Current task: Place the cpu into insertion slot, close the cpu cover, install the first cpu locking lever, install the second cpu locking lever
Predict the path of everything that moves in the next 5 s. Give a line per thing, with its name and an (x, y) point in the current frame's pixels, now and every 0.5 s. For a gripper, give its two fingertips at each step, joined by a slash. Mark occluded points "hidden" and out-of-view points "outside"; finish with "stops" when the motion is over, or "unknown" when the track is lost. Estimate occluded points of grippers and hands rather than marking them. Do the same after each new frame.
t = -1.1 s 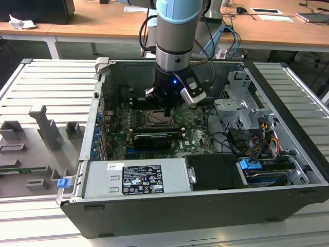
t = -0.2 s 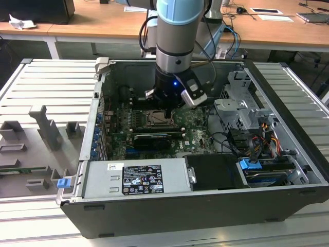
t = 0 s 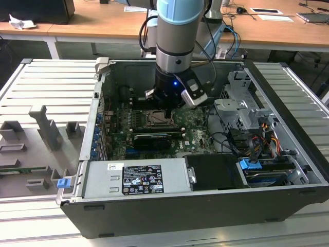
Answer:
metal cpu locking lever: (167, 119) (167, 119) (167, 119) (167, 119) (165, 120) (162, 121) (161, 122) (161, 122) stops
gripper: (168, 118)/(168, 118) (168, 119)/(168, 119) (168, 120)/(168, 120) (168, 121)/(168, 121) (165, 122)/(165, 122) (158, 123)/(158, 123) (157, 126)/(157, 126) (156, 126)/(156, 126) (155, 126)/(155, 126) (153, 127)/(153, 127) (150, 128)/(150, 128)

